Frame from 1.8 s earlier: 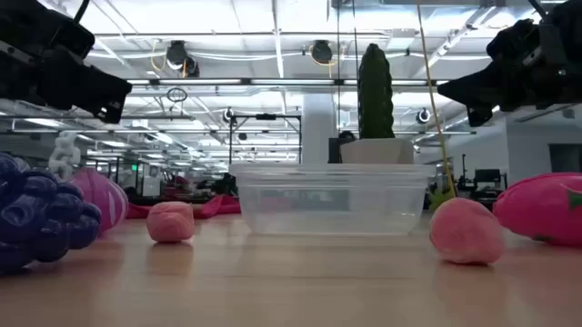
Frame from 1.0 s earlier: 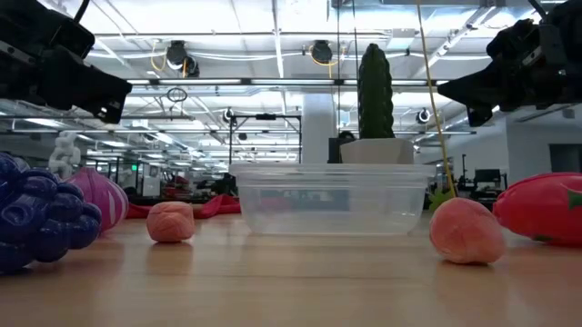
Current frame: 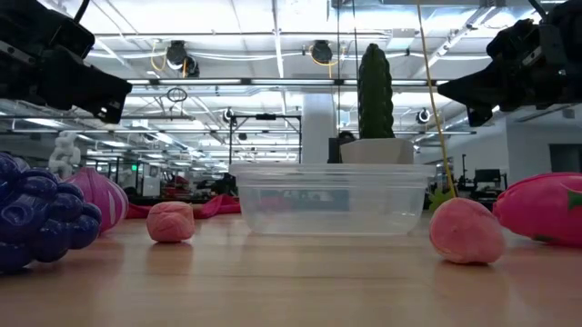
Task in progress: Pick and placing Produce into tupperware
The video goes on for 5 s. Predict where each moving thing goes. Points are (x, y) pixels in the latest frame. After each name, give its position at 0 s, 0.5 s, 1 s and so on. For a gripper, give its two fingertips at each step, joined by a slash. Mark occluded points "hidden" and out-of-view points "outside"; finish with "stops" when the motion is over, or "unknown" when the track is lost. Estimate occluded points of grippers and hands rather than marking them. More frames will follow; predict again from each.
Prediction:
robot's left gripper: (129, 87)/(124, 85) (129, 87)/(124, 85) (129, 84)/(125, 81) (134, 77)/(131, 73) (139, 62)/(135, 58) outside (131, 11)/(130, 6) (130, 30)/(129, 25) (107, 15)/(106, 9) (98, 11)/(96, 5) (102, 12)/(100, 7)
robot's right gripper: (441, 103)/(441, 103) (441, 103)/(441, 103) (441, 103)/(441, 103) (441, 72)/(441, 72) (449, 41)/(449, 41) outside outside (528, 77)/(528, 77) (521, 80)/(521, 80) (534, 58)/(534, 58) (535, 87)/(535, 87)

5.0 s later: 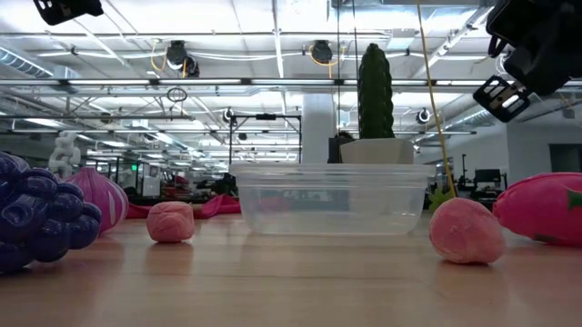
robot's right gripper: (535, 87)/(535, 87) (493, 84)/(493, 84) (470, 78)/(470, 78) (452, 82)/(450, 84) (469, 84)/(448, 106) (493, 136)/(458, 148) (467, 195)/(446, 196) (456, 221)/(437, 216) stops

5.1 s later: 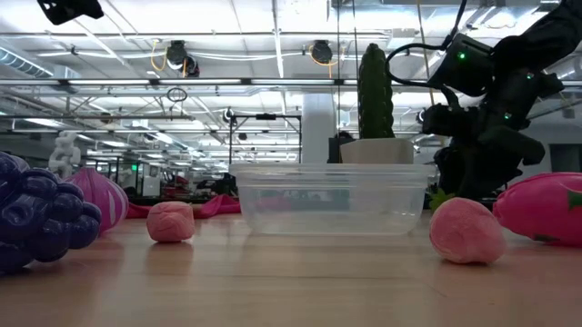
red toy strawberry: (450, 210) (450, 210) (450, 210) (448, 209) (447, 209) (446, 209) (446, 209) (427, 138) (394, 98) (351, 80) (368, 125)
robot's right gripper: (455, 224)/(438, 219) (453, 223)/(439, 220) (460, 233)/(449, 230) (454, 230)/(443, 227) (448, 226)/(439, 224) (447, 226)/(438, 224) (444, 224)/(438, 223) (422, 163)/(413, 171) (405, 40)/(386, 56) (355, 100)/(348, 110) (368, 143)/(368, 154)

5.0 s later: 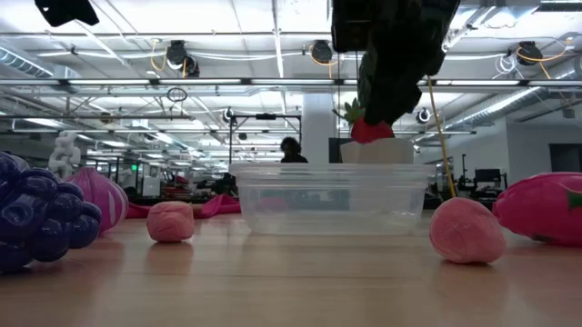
red toy strawberry: (368, 125) (373, 150) (367, 156) (366, 158) (364, 160) (363, 162) (366, 179) (368, 206) stops
robot's left gripper: (97, 21)/(95, 17) (97, 22)/(95, 17) (97, 22)/(95, 17) (97, 22)/(95, 17) (97, 22)/(95, 17) (97, 22)/(94, 17) (96, 22)/(94, 17) (97, 21)/(95, 17) (102, 59)/(100, 56) (93, 95)/(89, 91) (103, 99)/(73, 85)
robot's right gripper: (368, 143)/(368, 154) (371, 171)/(370, 179) (368, 174)/(367, 182) (368, 174)/(366, 182) (365, 180)/(363, 186) (362, 179)/(361, 186) (363, 178)/(360, 186) (321, 110)/(314, 126) outside outside outside

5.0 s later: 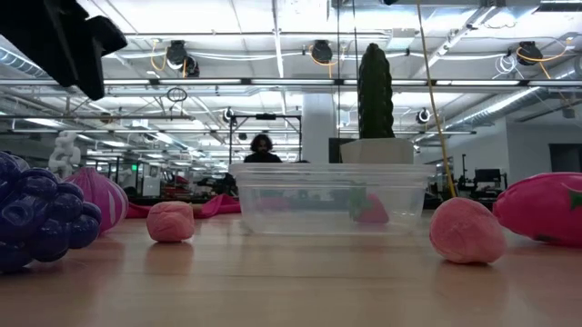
purple striped toy onion: (93, 203) (93, 203) (93, 203) (93, 203) (93, 203) (92, 203) (94, 203) (99, 203) (103, 203) stops
robot's left gripper: (103, 99)/(73, 85) (121, 121)/(76, 113) (108, 133)/(35, 130) (112, 132)/(31, 133) (124, 130)/(36, 134) (116, 178)/(14, 194) (133, 196)/(41, 220) (138, 196)/(45, 219) (137, 211)/(48, 237) (140, 210)/(59, 234) (139, 211)/(62, 233)

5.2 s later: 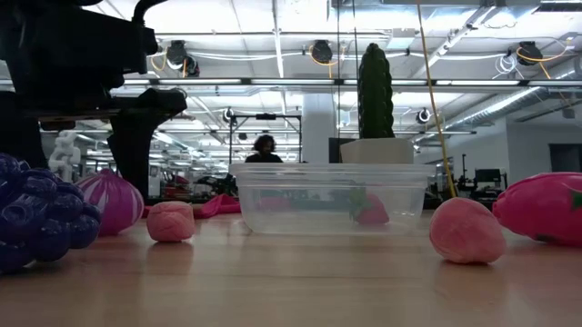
purple striped toy onion: (108, 203) (114, 188) (159, 94) (226, 59) (281, 41) (290, 97) (296, 146) (296, 165) (296, 184) stops
robot's left gripper: (141, 210)/(65, 233) (148, 192)/(78, 212) (195, 101)/(142, 106) (269, 57)/(249, 59) (308, 48)/(293, 53) (306, 112)/(288, 120) (308, 160)/(292, 168) (307, 170)/(293, 179) (308, 191)/(293, 202) stops

